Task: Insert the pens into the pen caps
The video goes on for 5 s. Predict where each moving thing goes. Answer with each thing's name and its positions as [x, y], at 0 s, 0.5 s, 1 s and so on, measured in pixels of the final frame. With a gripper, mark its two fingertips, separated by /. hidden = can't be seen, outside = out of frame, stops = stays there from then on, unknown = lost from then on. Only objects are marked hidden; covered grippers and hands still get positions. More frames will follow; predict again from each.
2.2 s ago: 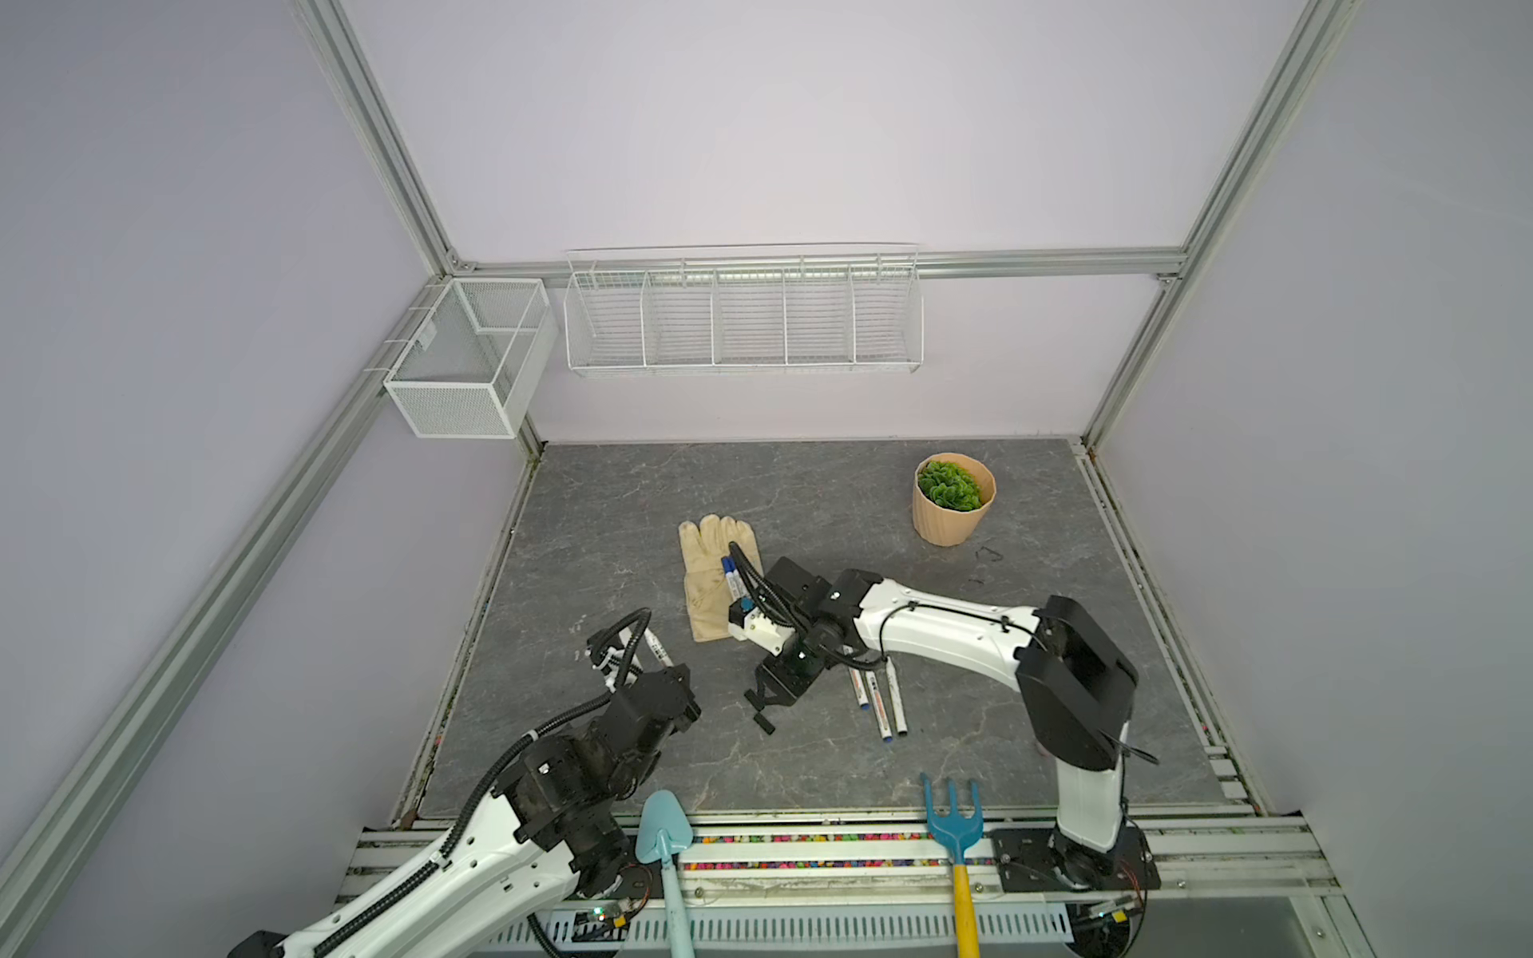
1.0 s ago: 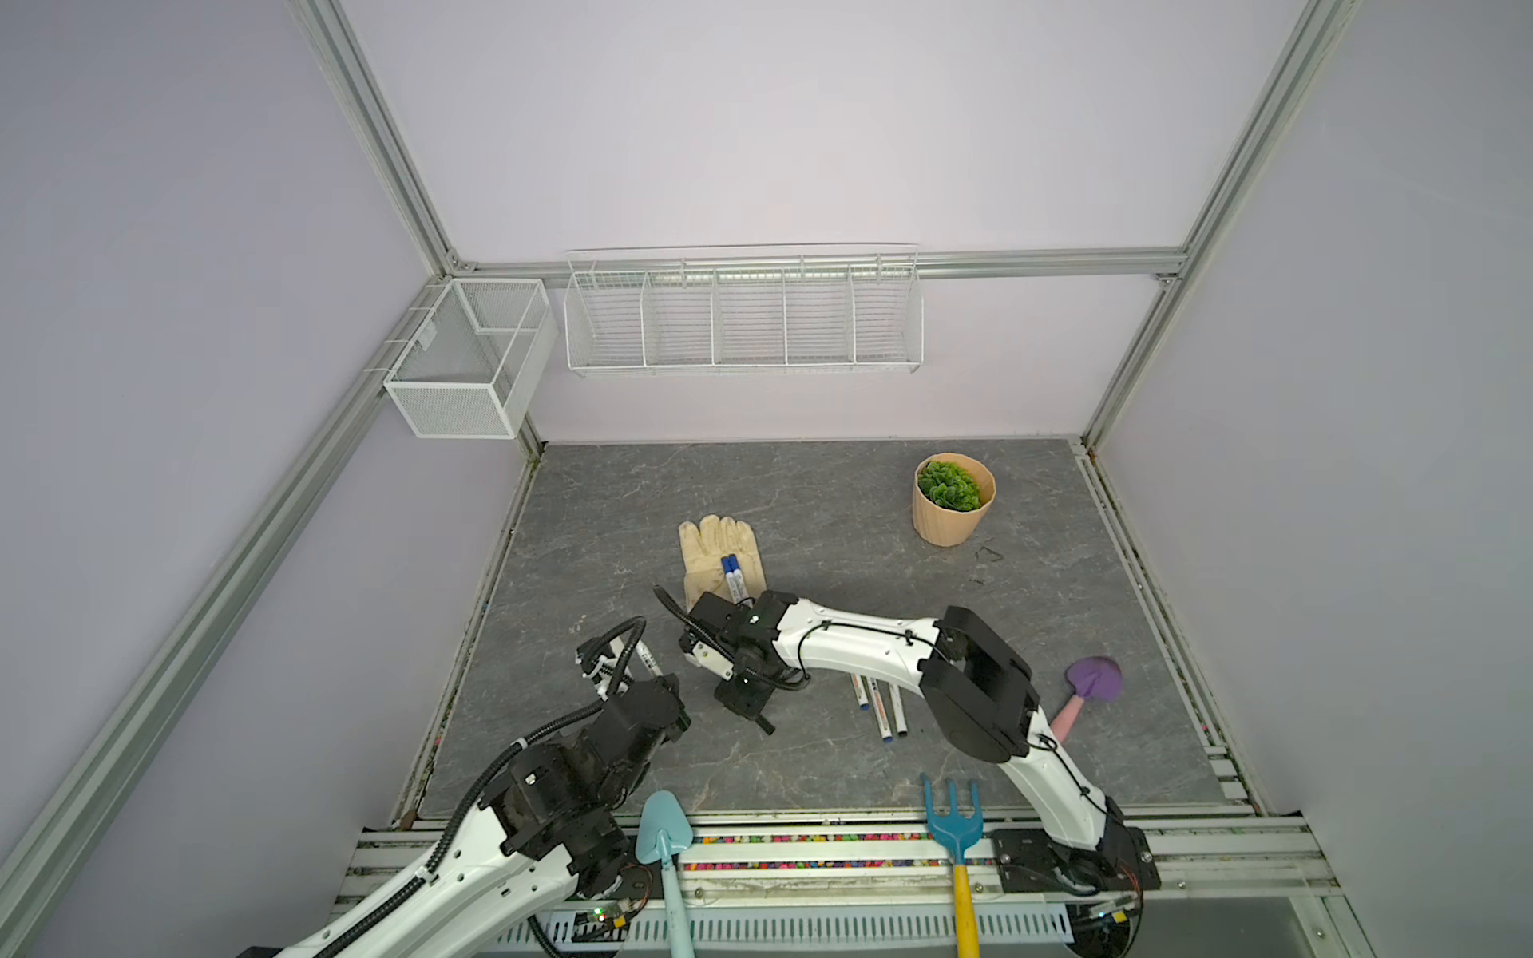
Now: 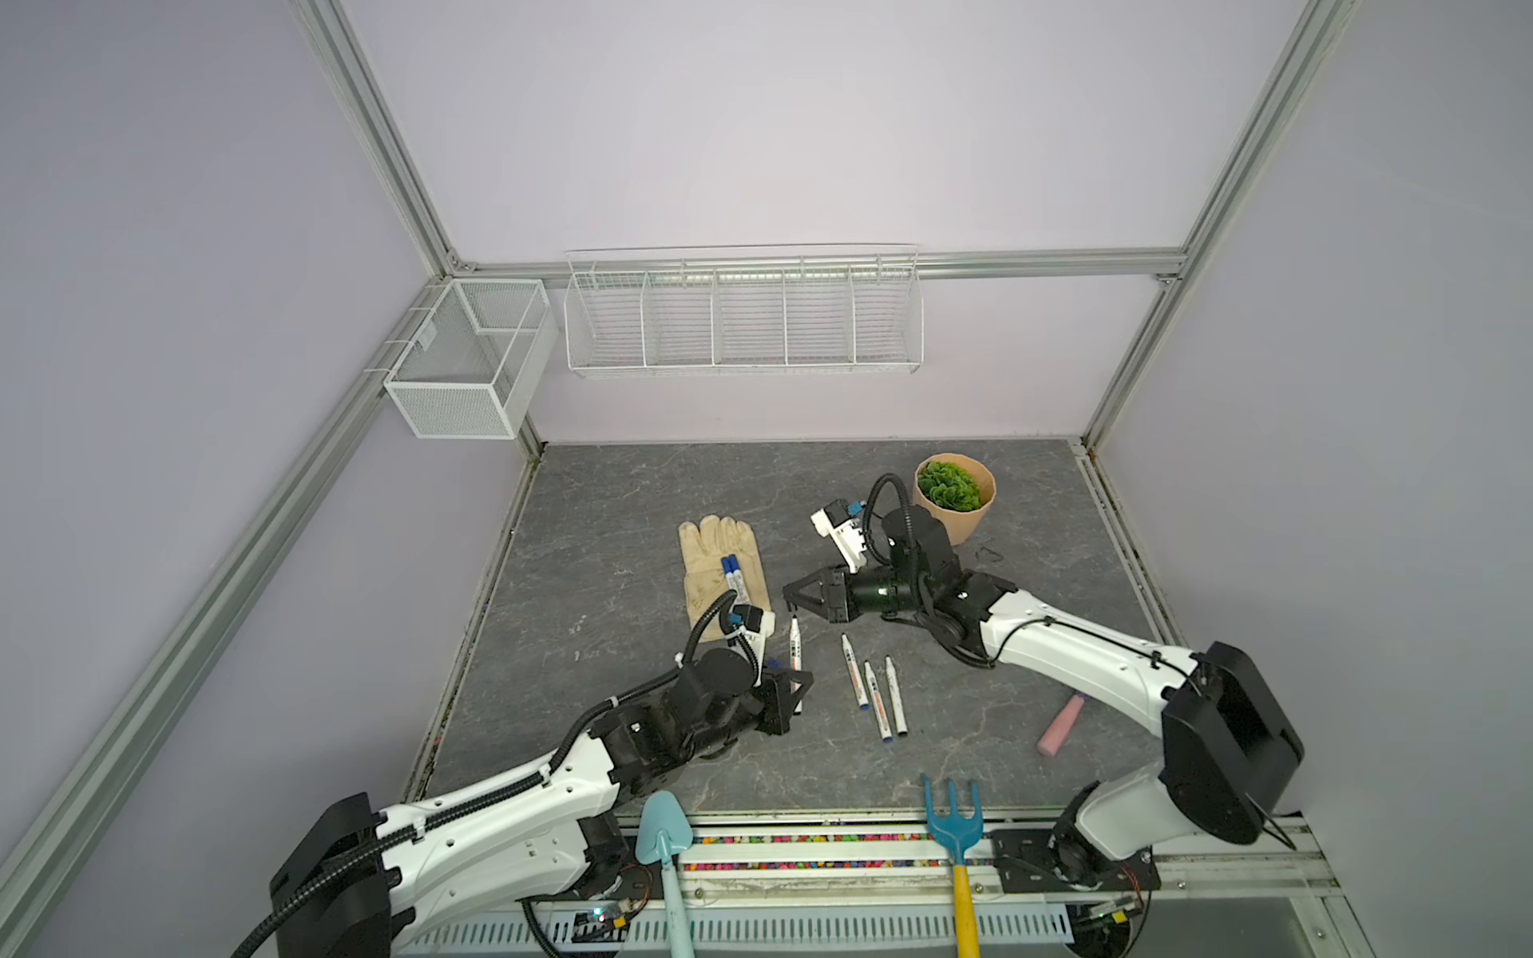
white marker pen: [795, 651] [798, 651] [798, 651] [797, 652] [796, 653] [795, 654] [797, 651] [798, 649] [800, 648] [793, 643] [757, 634]
black pen cap: [790, 601] [793, 601] [795, 603] [795, 604] [791, 605] [788, 606] [791, 603] [794, 601] [798, 601] [802, 605] [822, 636]
left gripper: [790, 675]/[805, 673] [793, 675]/[807, 673] [793, 675]/[807, 673] [793, 676]/[807, 673] [792, 677]/[806, 674] [790, 678]/[805, 675] [792, 674]/[806, 673] [793, 671]/[808, 671] [795, 670]/[810, 670] [789, 667]/[803, 666] [754, 658]/[769, 654]
right gripper: [783, 592]/[788, 601] [786, 592]/[790, 601] [787, 593]/[792, 603] [787, 594]/[792, 604] [784, 595]/[789, 605] [781, 596]/[786, 606] [784, 592]/[788, 602] [787, 589]/[791, 599] [790, 589]/[795, 598] [794, 593]/[800, 603] [815, 626]/[822, 635]

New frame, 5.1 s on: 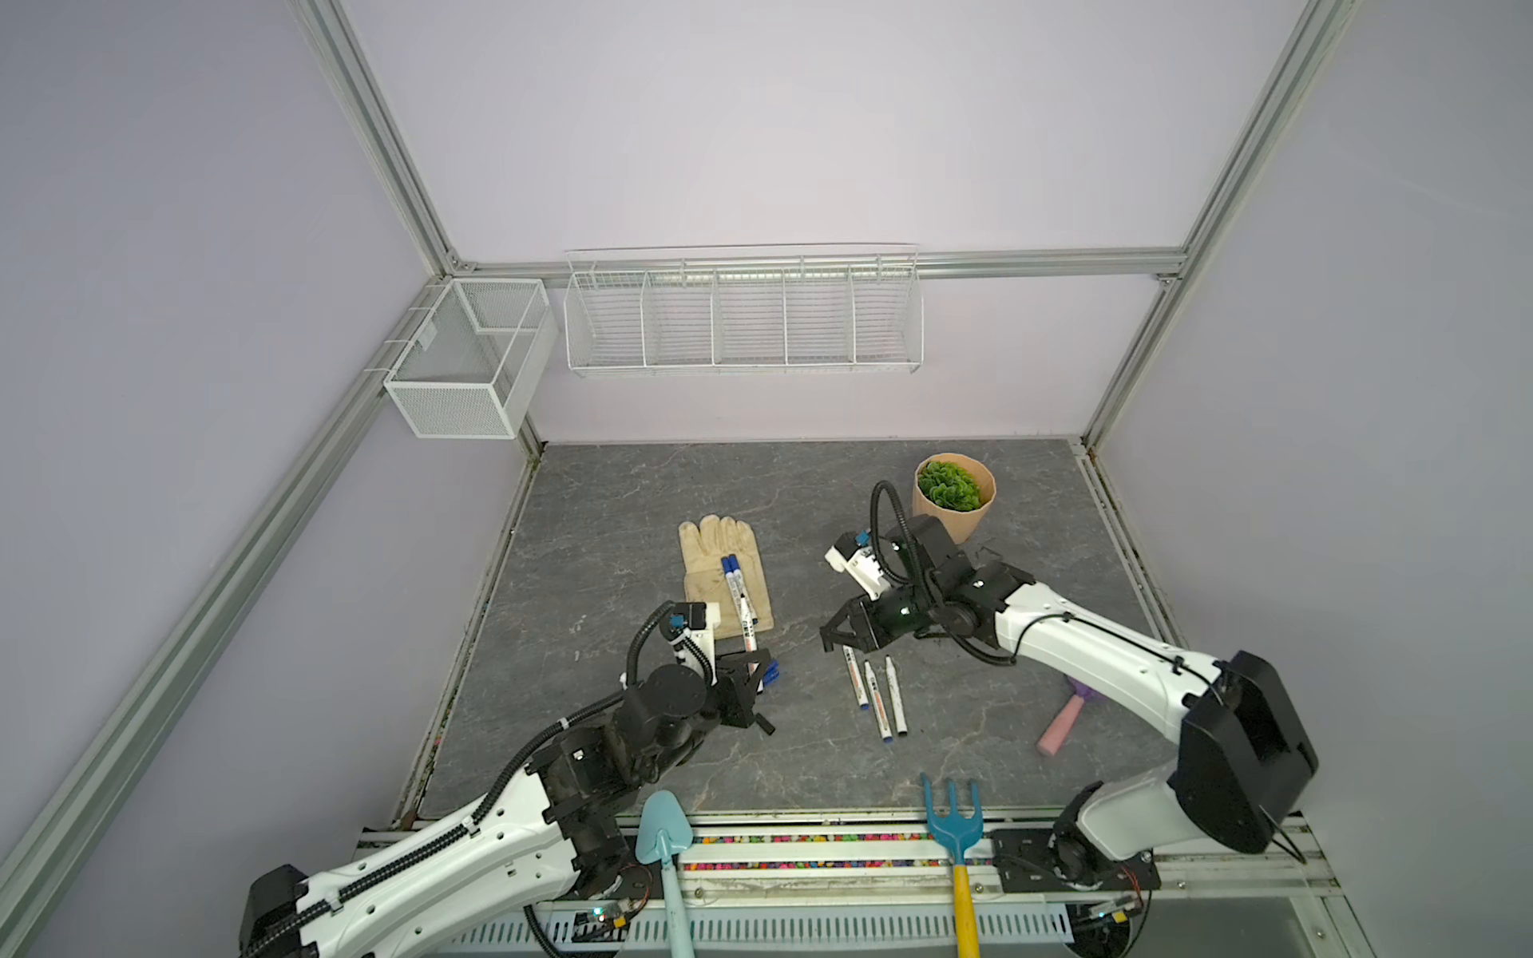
black pen cap: [826, 642] hidden hidden hidden [805, 718] hidden [810, 735] hidden hidden hidden hidden
right gripper: [819, 632]/[826, 642] [807, 709]/[822, 721] [807, 719]/[829, 732] [806, 720]/[832, 735] [801, 717]/[830, 732] [801, 727]/[830, 741] [801, 727]/[829, 740] [799, 725]/[826, 738] [796, 718]/[820, 732] [790, 705]/[812, 717] [779, 697]/[800, 708]

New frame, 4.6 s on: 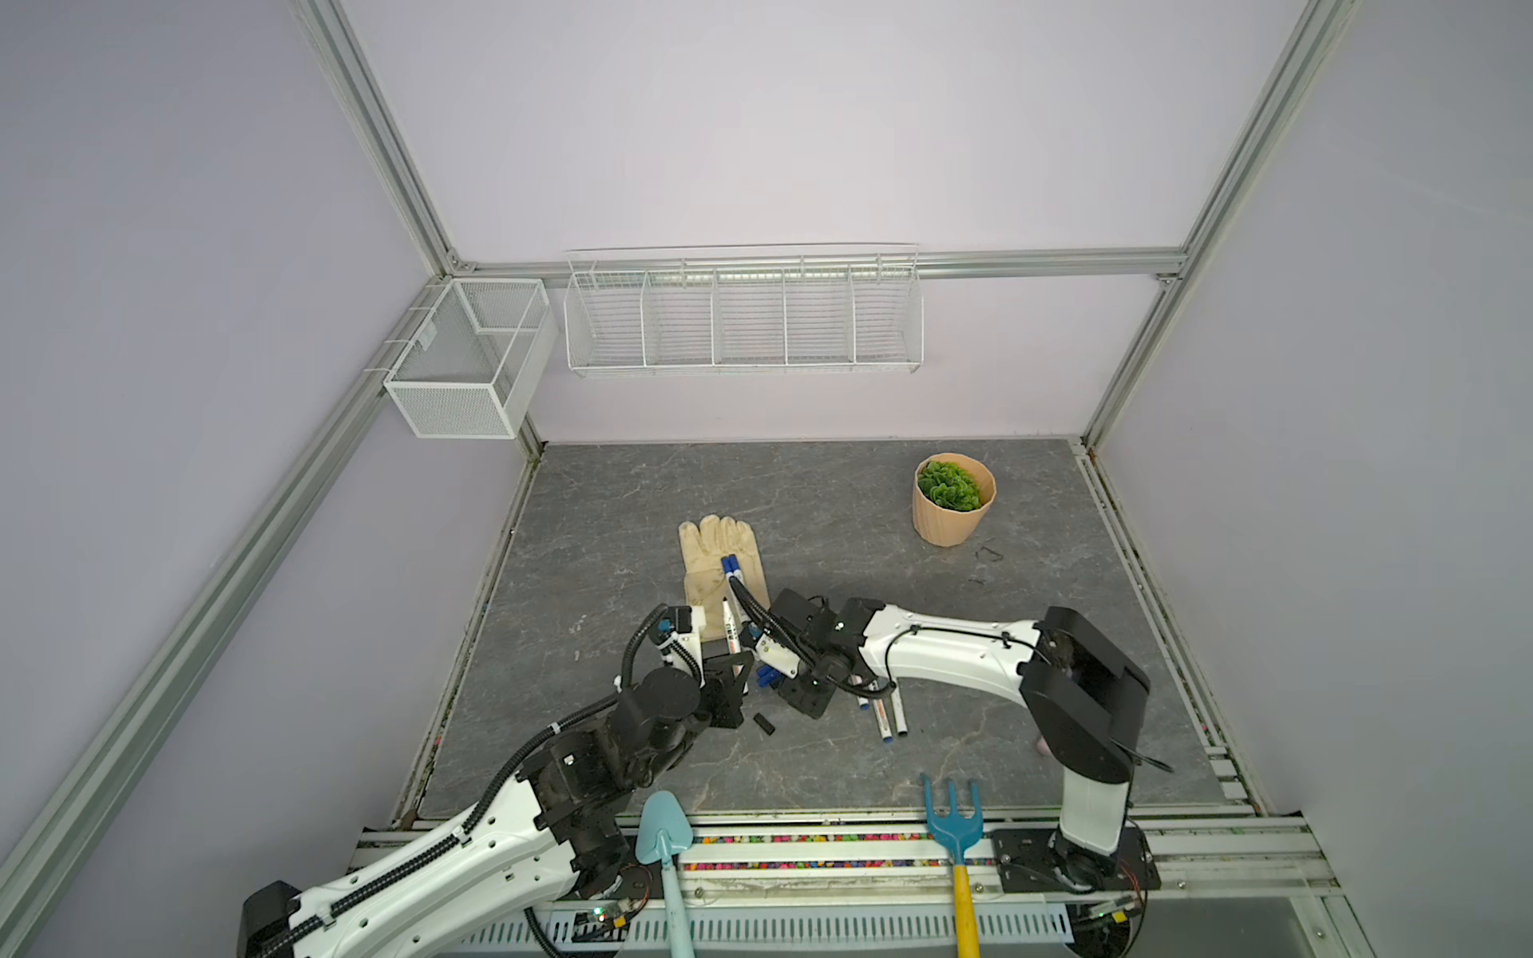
white marker pen: [731, 635] [730, 637] [729, 640] [728, 642] [722, 645] [722, 647] [726, 647] [726, 647] [739, 651] [770, 646] [789, 641]
blue pen cap: [766, 668] hidden hidden hidden hidden hidden [747, 639] [747, 639] [747, 639] [747, 639] hidden
blue pen cap: [769, 678] hidden hidden hidden hidden hidden [745, 659] [745, 659] [745, 659] hidden hidden
left gripper: [728, 656]/[743, 654] [727, 660]/[742, 658] [726, 664]/[741, 661] [726, 666]/[740, 663] [719, 669]/[734, 667] [720, 671]/[734, 668] [723, 671]/[738, 668] [723, 671]/[738, 668] [735, 673]/[749, 671] [765, 670]/[780, 668] [784, 665]/[798, 664]
right gripper: [788, 702]/[810, 714] [777, 695]/[798, 706] [766, 689]/[786, 699] [754, 683]/[774, 693] [751, 676]/[768, 687] [773, 671]/[789, 685] [790, 665]/[807, 680] [784, 661]/[801, 675] [819, 637]/[830, 648] [830, 571]/[837, 581] [815, 578]/[821, 588]

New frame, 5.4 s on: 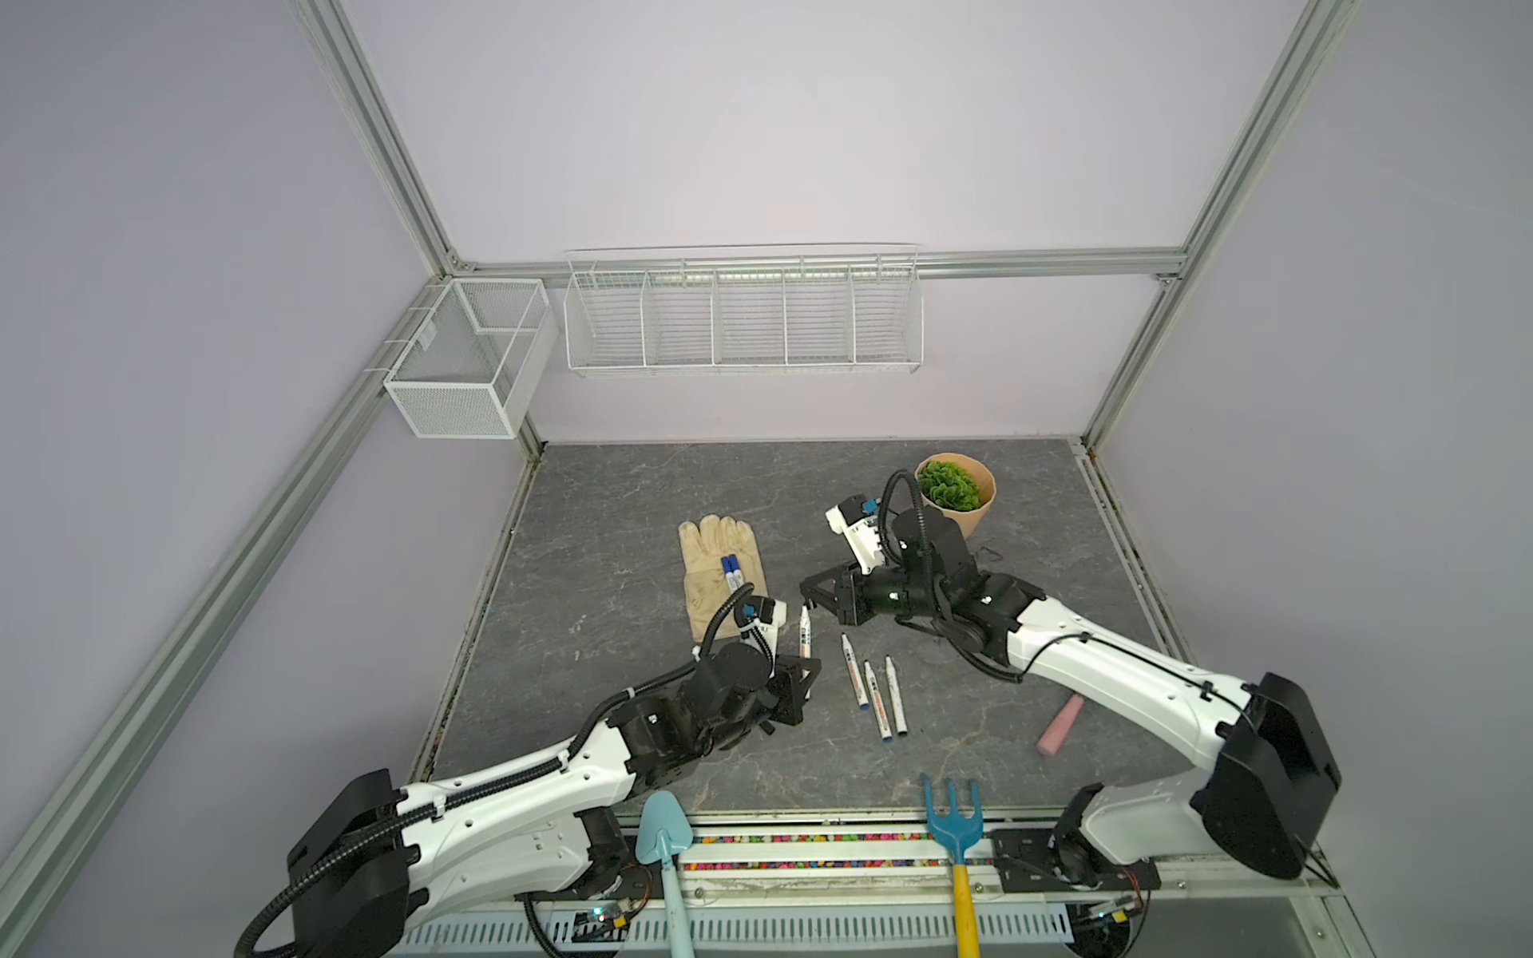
black pen cap: [810, 594] [804, 592] [802, 592] [806, 597] [815, 608] [823, 617] [827, 623] stops
right gripper: [802, 584]/[807, 594] [797, 578]/[801, 588] [795, 578]/[800, 588] [800, 584]/[805, 593] [810, 592]/[814, 602] [818, 601]/[823, 610] [825, 608]/[830, 618] [831, 615]/[836, 625] stops

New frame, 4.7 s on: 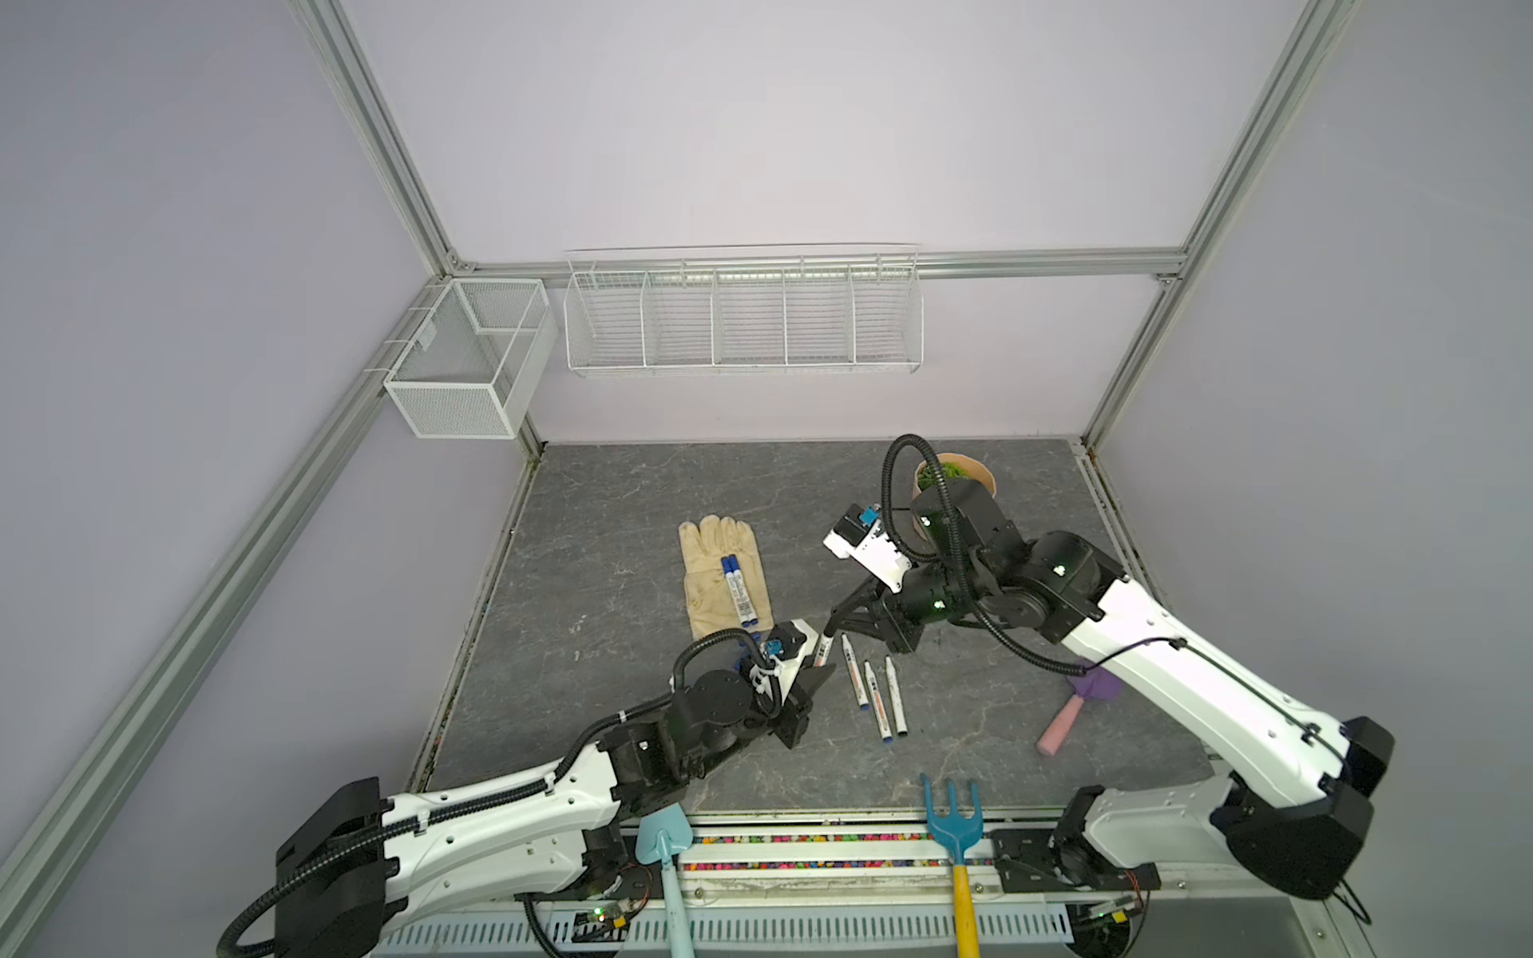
white marker pen: [822, 654] [818, 659] [815, 665] [812, 669] [808, 676] [810, 683] [816, 653] [770, 595] hidden hidden hidden
black pen cap: [831, 627] [831, 635] [830, 641] [826, 647] [824, 654] [826, 659] [830, 623] [771, 564] hidden hidden hidden
left gripper: [810, 666]/[824, 671] [806, 671]/[819, 678] [803, 677]/[815, 684] [800, 681]/[812, 689] [794, 685]/[806, 694] [793, 690]/[805, 699] [802, 665]/[816, 671] [765, 613]/[779, 612] [716, 596]/[730, 591] [708, 610]/[726, 605] [719, 619]/[741, 612]
right gripper: [831, 616]/[836, 625] [829, 624]/[836, 634] [827, 633]/[835, 642] [823, 640]/[830, 649] [818, 649]/[826, 659] [819, 656]/[829, 666] [825, 617]/[832, 627] [843, 598]/[848, 607] [859, 607]/[864, 616] [866, 608]/[871, 619] [869, 620]/[875, 634]

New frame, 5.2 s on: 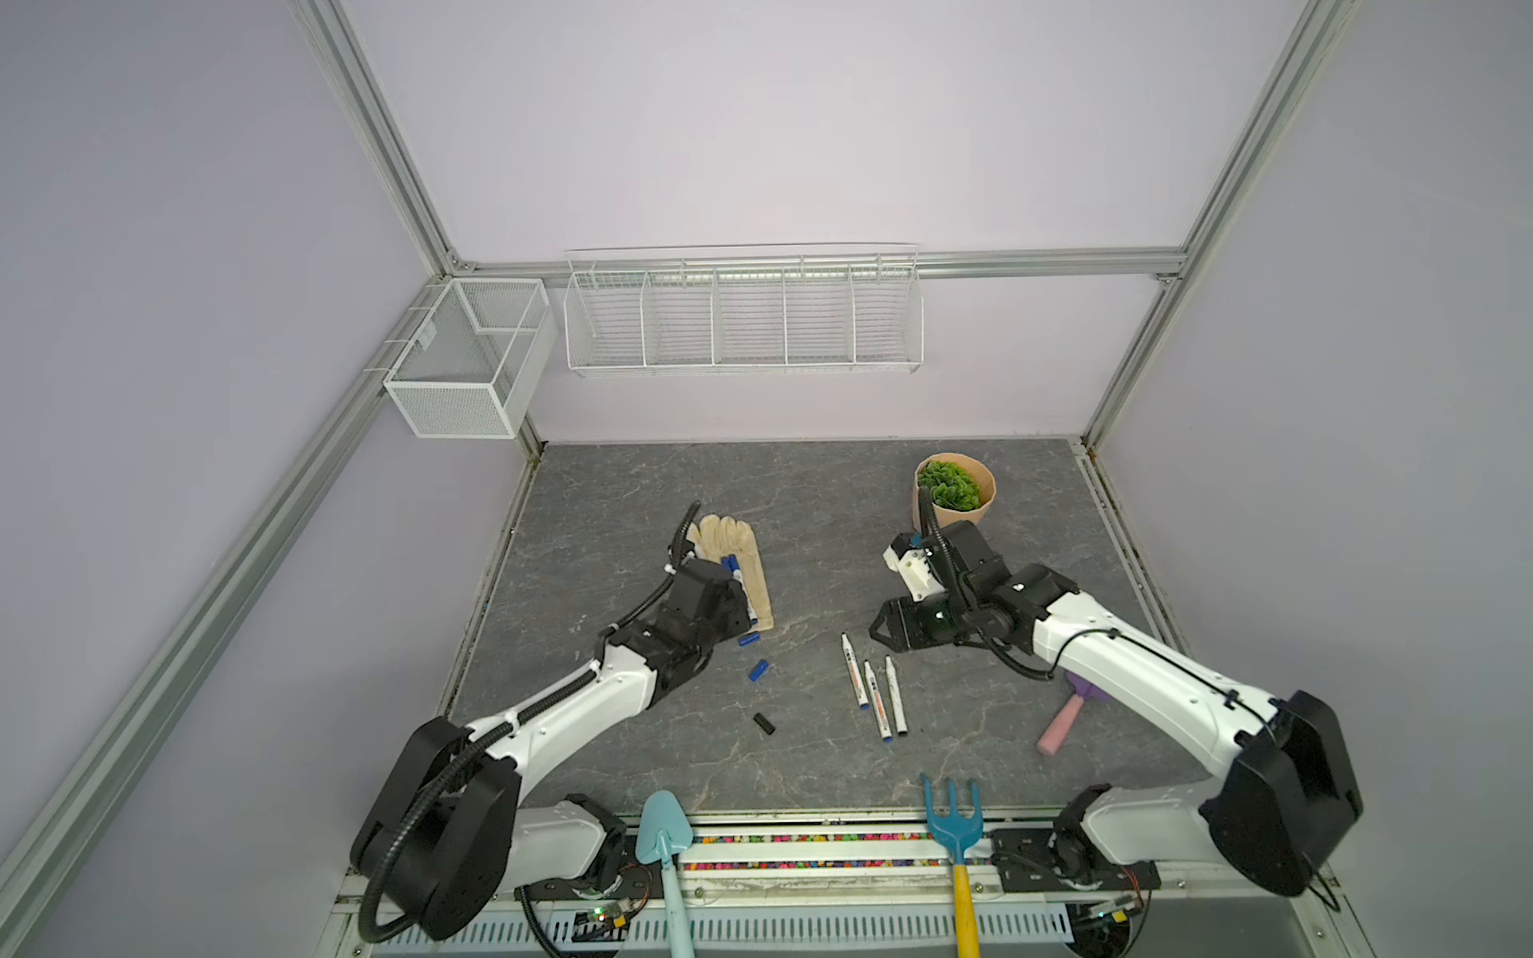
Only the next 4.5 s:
white marker pen: [855, 671] [855, 671] [853, 671] [845, 633] [839, 622] [828, 609] [782, 612] [678, 639] [652, 661] [683, 690]
white marker pen: [877, 699] [877, 699] [877, 699] [915, 693] [931, 692] [930, 692] [924, 693] stops
white marker pen: [896, 695] [896, 695] [896, 695] [930, 691] [951, 689] stops
left gripper: [723, 623]/[747, 616] [745, 663]/[771, 656] [743, 668]/[769, 661] [766, 656]/[789, 651] [807, 641]/[829, 639] [817, 626]/[841, 626] [781, 629]/[798, 624] [685, 656]/[702, 647] [656, 678]/[671, 671] [687, 709]/[702, 699]
right gripper: [870, 627]/[877, 642] [846, 649]/[865, 656] [836, 673]/[855, 666] [832, 621]/[845, 626] [828, 606]/[837, 616] [820, 594]/[828, 604] [810, 607]/[819, 619] [788, 659]/[807, 671] [771, 685]/[793, 699] [750, 678]/[774, 692]

